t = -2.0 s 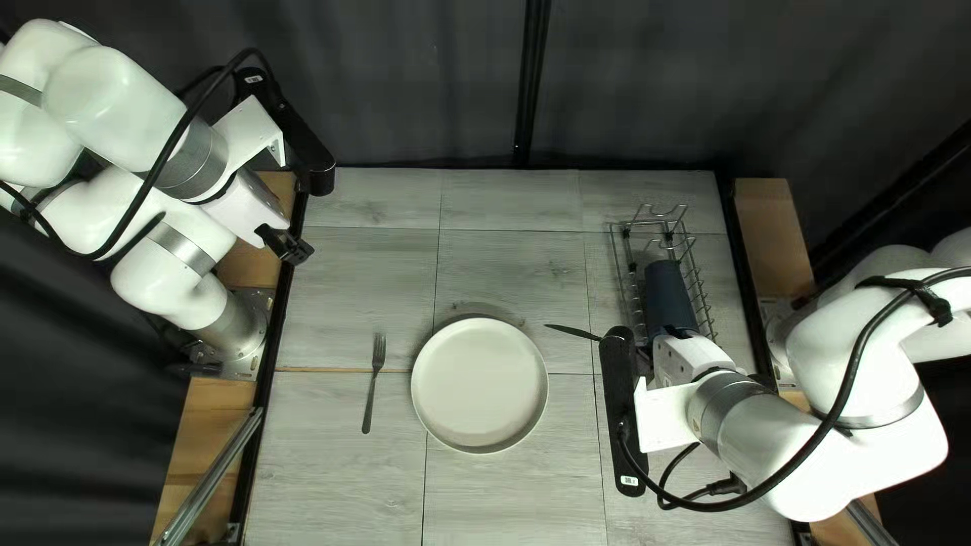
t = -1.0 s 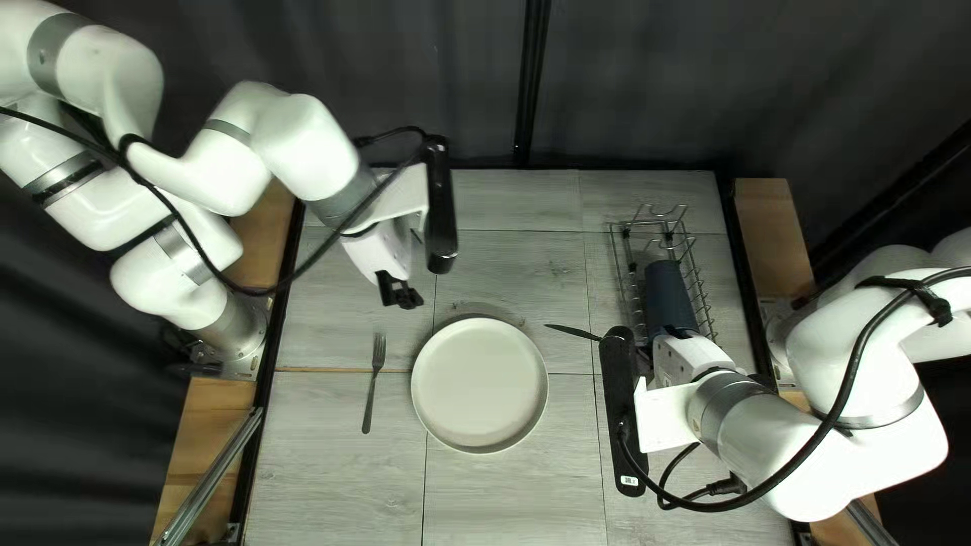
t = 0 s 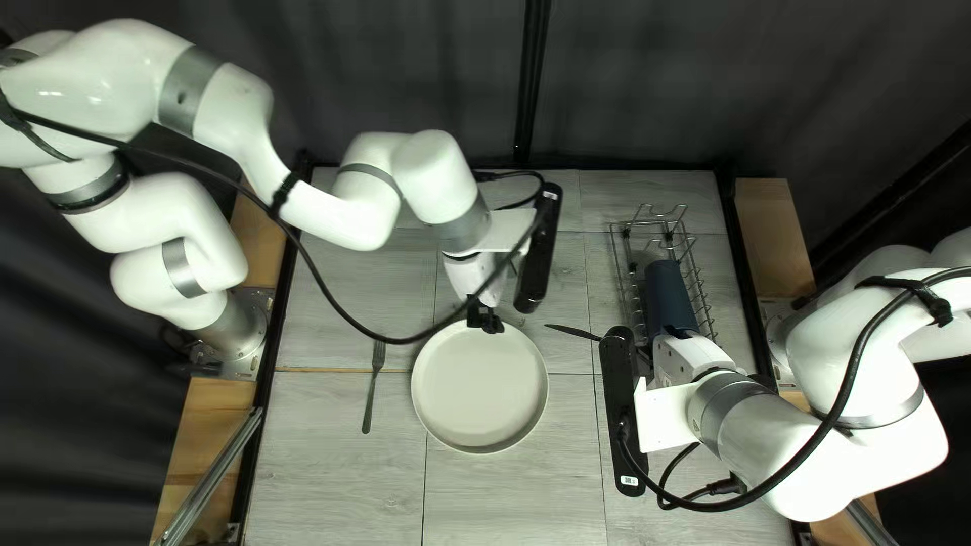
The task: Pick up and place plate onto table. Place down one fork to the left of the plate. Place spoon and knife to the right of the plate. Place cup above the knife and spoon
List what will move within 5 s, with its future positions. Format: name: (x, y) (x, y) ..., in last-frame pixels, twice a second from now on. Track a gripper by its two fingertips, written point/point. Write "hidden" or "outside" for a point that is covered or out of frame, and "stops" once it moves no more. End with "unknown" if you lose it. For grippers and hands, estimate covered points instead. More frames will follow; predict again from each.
black knife: (605, 340) (605, 340) (605, 340) (605, 340) (605, 340) (605, 340) (605, 340) (605, 340) (600, 337) (544, 325) (462, 305)
robot's left gripper: (507, 276)/(494, 327) (531, 281)/(514, 330) (527, 281)/(518, 333) (524, 295)/(523, 350) (534, 307)/(532, 364) (537, 308)/(536, 364) (550, 305)/(551, 359) (558, 328)/(558, 328) (558, 329)/(558, 329) (540, 319)/(540, 319) (499, 303)/(500, 308)
robot's right gripper: (651, 355)/(651, 355) (651, 355)/(651, 355) (651, 355)/(651, 355) (651, 355)/(651, 355) (651, 355)/(651, 355) (651, 355)/(651, 355) (651, 355)/(651, 355) (651, 355)/(651, 355) (659, 390)/(651, 325) stops

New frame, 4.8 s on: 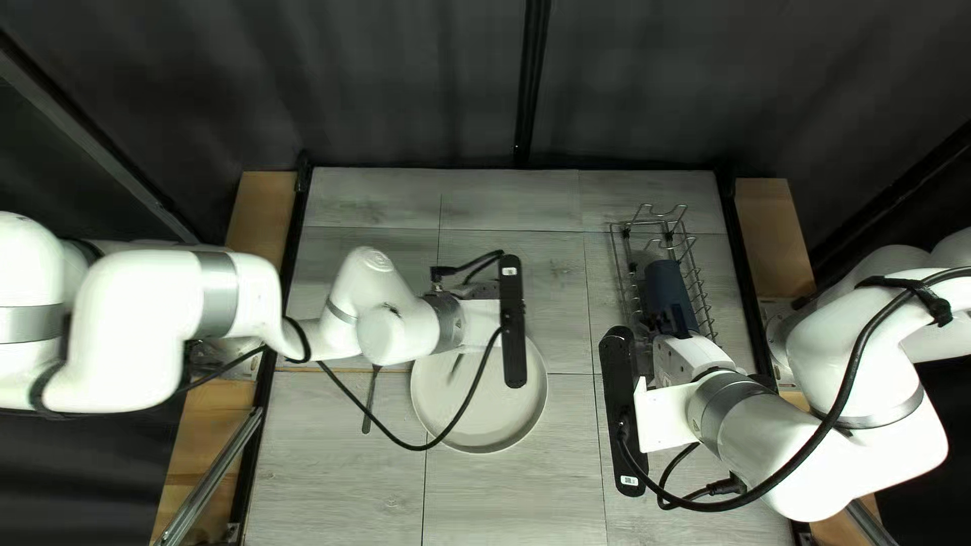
black knife: (473, 314) (446, 293) stops
robot's left gripper: (510, 308)/(510, 308) (488, 278)/(494, 332) (475, 271)/(479, 325) (467, 267)/(465, 322) (479, 251)/(463, 302) (477, 254)/(458, 300) (467, 259)/(445, 299) (467, 268)/(444, 305) (469, 277)/(445, 312) (466, 278)/(441, 312) (449, 297)/(449, 297)

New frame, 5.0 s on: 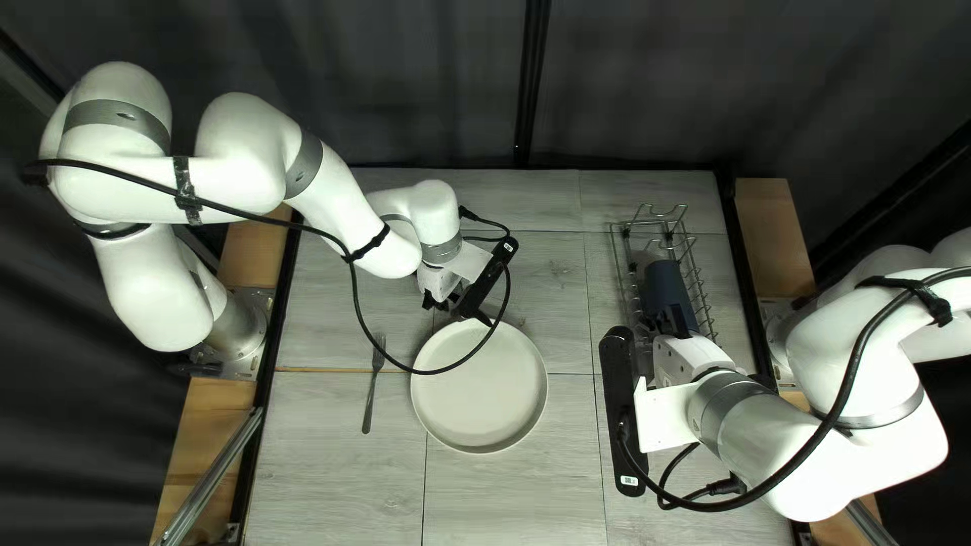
black knife: (446, 293) (448, 293) (450, 294) (444, 305) (424, 323) (398, 333) (382, 341) (379, 349) (384, 346) (411, 329) (436, 308)
robot's left gripper: (449, 297)/(449, 297) (457, 279)/(457, 279) (459, 284)/(459, 284) (438, 305)/(438, 306) (423, 323)/(423, 324) (393, 328)/(393, 329) (381, 341)/(380, 341) (382, 348)/(381, 348) (388, 346)/(387, 346) (411, 343)/(411, 344) (439, 320)/(439, 320)

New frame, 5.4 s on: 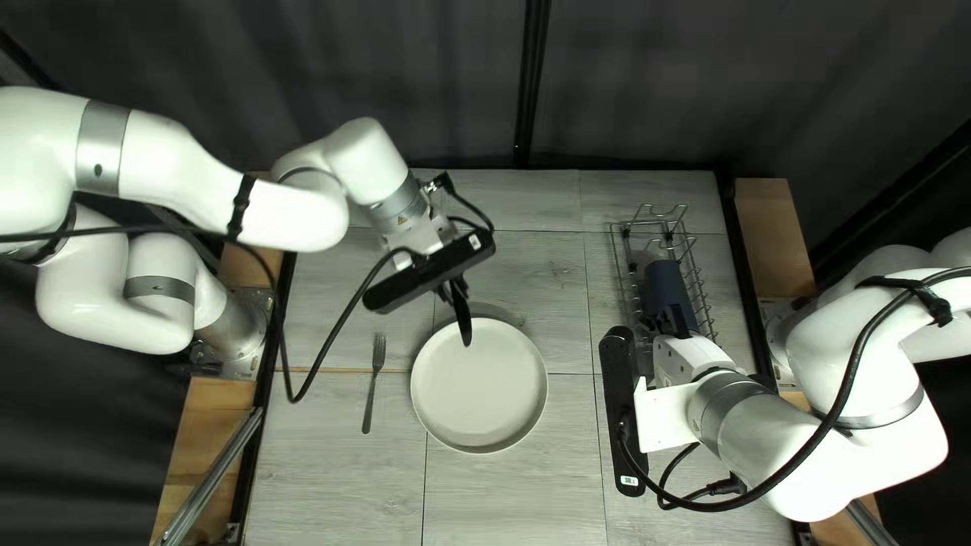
black knife: (452, 285) (458, 267) (458, 267) (463, 278) (468, 291) (490, 277) (510, 259) (516, 256) stops
robot's left gripper: (458, 291)/(458, 291) (464, 277)/(464, 277) (464, 277)/(464, 277) (463, 307)/(463, 307) (466, 300)/(466, 300) (497, 278)/(497, 278) (518, 259)/(518, 259) (529, 259)/(529, 259) stops
robot's right gripper: (659, 390)/(651, 325) (659, 390)/(651, 325) (659, 390)/(651, 325) (659, 390)/(651, 325) (659, 390)/(651, 325) (659, 390)/(651, 325) (659, 390)/(651, 325) (659, 390)/(651, 325) (658, 390)/(651, 325) (722, 357)/(723, 289) (738, 347)/(740, 279)

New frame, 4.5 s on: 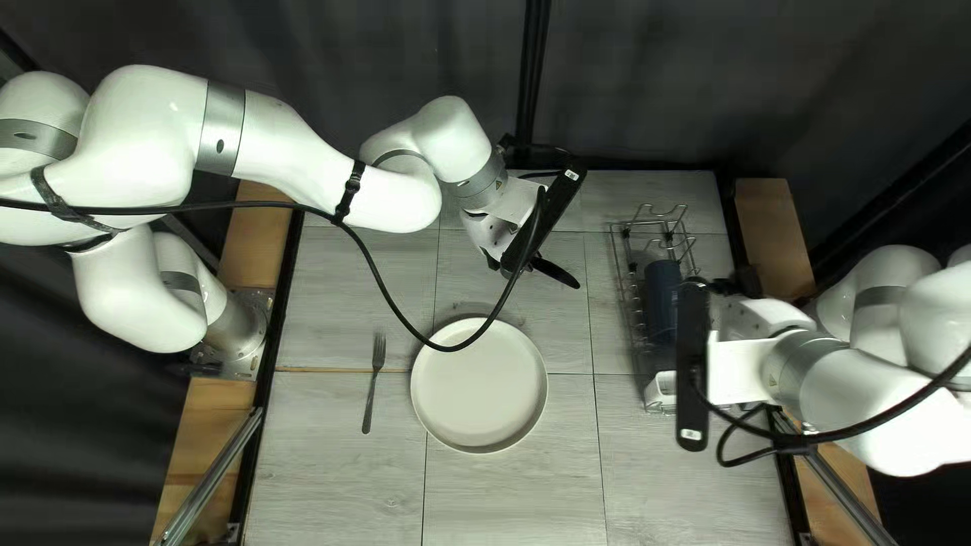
black knife: (522, 256) (522, 256) (533, 244) (562, 212) (561, 174) (532, 144) (533, 122) (539, 126) (541, 197) (540, 259) (512, 282)
robot's left gripper: (529, 259)/(529, 259) (529, 259)/(529, 259) (533, 245)/(533, 245) (569, 214)/(569, 214) (568, 173)/(568, 173) (533, 148)/(533, 148) (553, 118)/(553, 118) (550, 139)/(550, 139) (555, 204)/(555, 204) (553, 268)/(553, 268) (505, 283)/(505, 283)
robot's right gripper: (719, 357)/(720, 289) (734, 350)/(736, 282) (770, 338)/(778, 269) stops

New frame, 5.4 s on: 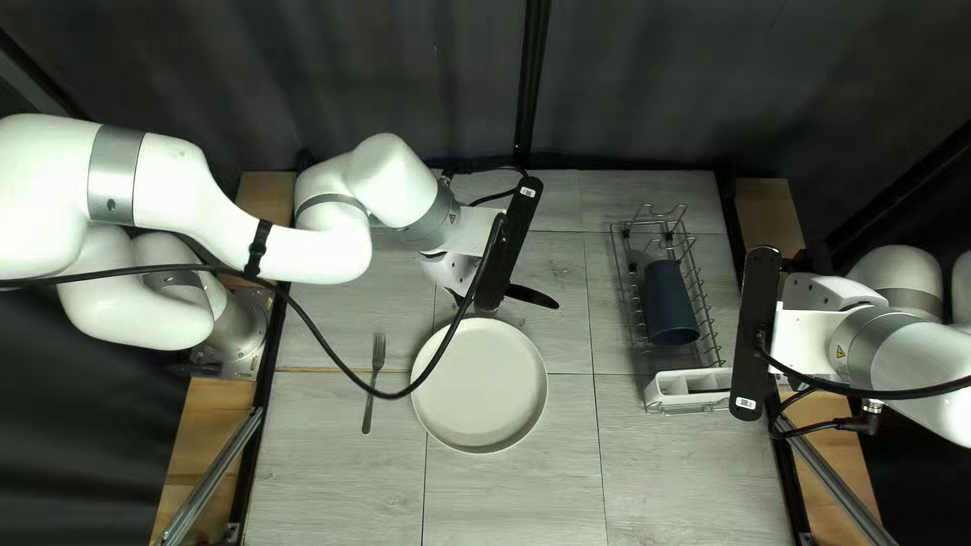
black knife: (495, 287) (514, 318) (536, 344) (538, 363) (546, 375) (547, 380) (549, 385) (554, 386) (566, 382) (575, 381) (579, 385)
robot's left gripper: (497, 288)/(497, 288) (515, 317)/(515, 317) (539, 345)/(539, 345) (542, 361)/(542, 361) (549, 369)/(549, 369) (550, 366)/(550, 366) (547, 372)/(547, 372) (549, 375)/(549, 375) (564, 371)/(564, 371) (573, 370)/(573, 370) (576, 375)/(576, 375)

